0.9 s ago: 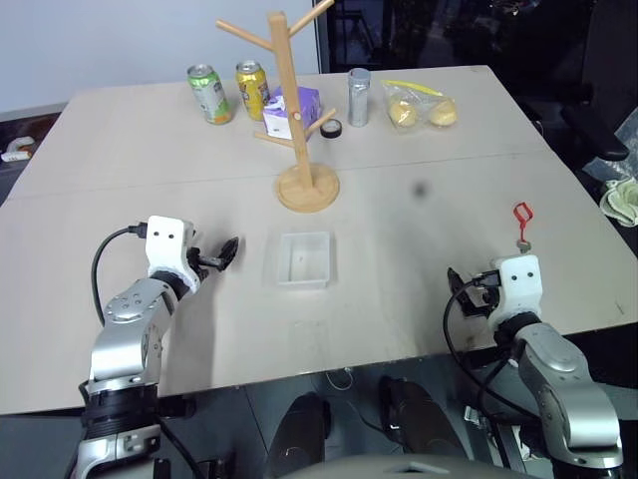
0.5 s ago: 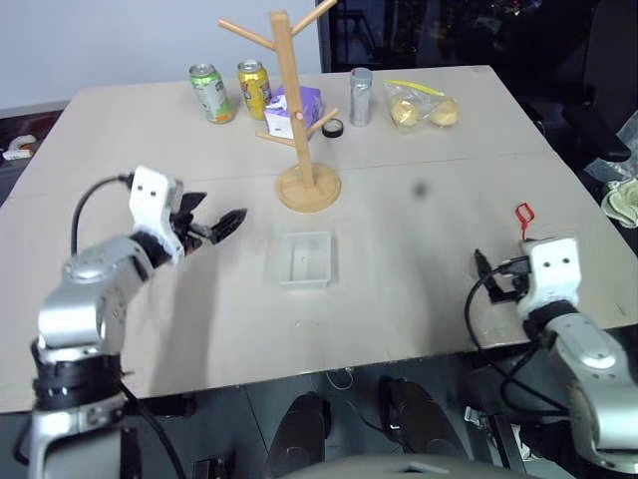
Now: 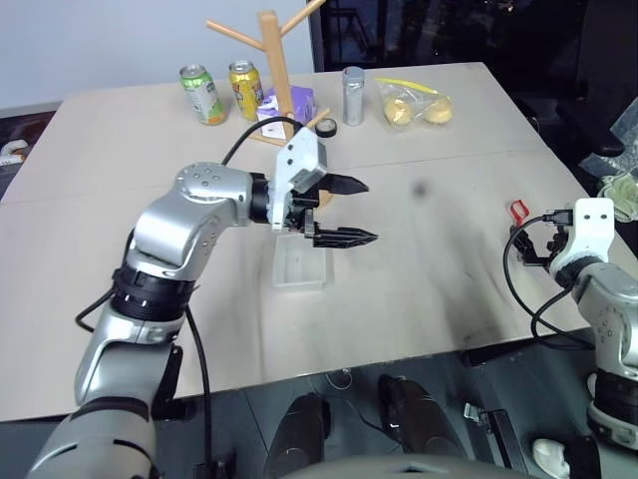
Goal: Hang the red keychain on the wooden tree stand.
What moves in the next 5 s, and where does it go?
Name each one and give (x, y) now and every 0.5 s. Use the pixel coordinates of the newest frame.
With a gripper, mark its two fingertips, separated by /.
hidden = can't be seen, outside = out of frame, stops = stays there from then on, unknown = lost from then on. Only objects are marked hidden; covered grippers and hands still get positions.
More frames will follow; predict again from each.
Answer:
clear plastic box: (300, 261) (293, 264) (297, 263) (303, 264) (307, 262) (206, 211) (136, 215) (134, 216) stops
left gripper: (379, 237)/(370, 189) (319, 216)/(304, 174) (287, 236)/(273, 203) (304, 242)/(296, 223) (317, 244)/(313, 237) (188, 202)/(184, 198) (116, 218)/(108, 216) (159, 189)/(115, 187) (315, 196)/(292, 158) (356, 210)/(338, 168) (397, 225)/(385, 178)
right gripper: (511, 227)/(554, 217) (474, 208)/(517, 189) (426, 217)/(459, 187) (415, 233)/(441, 197) (407, 244)/(426, 203) (362, 249)/(381, 203) (362, 242)/(381, 197) (400, 231)/(428, 196) (477, 223)/(522, 209) (491, 223)/(531, 215) (506, 223)/(540, 220)

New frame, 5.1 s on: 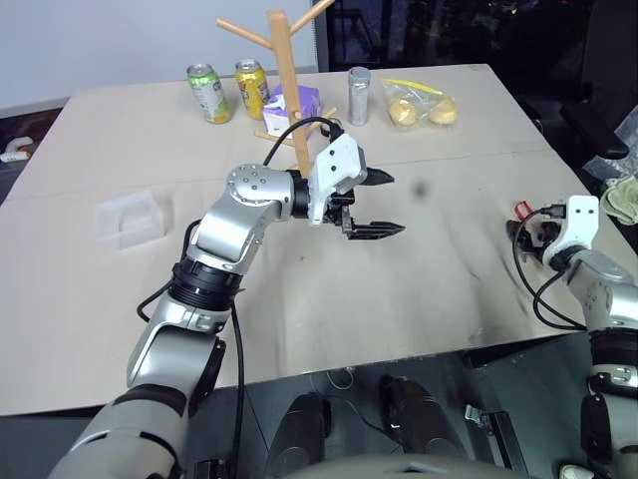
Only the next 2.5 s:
clear plastic box: (131, 220) (123, 223) (112, 229) hidden hidden hidden
red keychain with key: (523, 229) (508, 226) (456, 192) (391, 170) (327, 147) (300, 147)
left gripper: (406, 228)/(395, 180) (399, 212)/(385, 164) (366, 200)/(345, 158) (326, 181)/(297, 149) (286, 162)/(249, 140) (273, 156)/(232, 138)
right gripper: (508, 223)/(542, 222) (503, 228)/(516, 226) (456, 198)/(461, 195) (395, 174)/(400, 171) (334, 150)/(339, 146) (310, 144)/(314, 140)

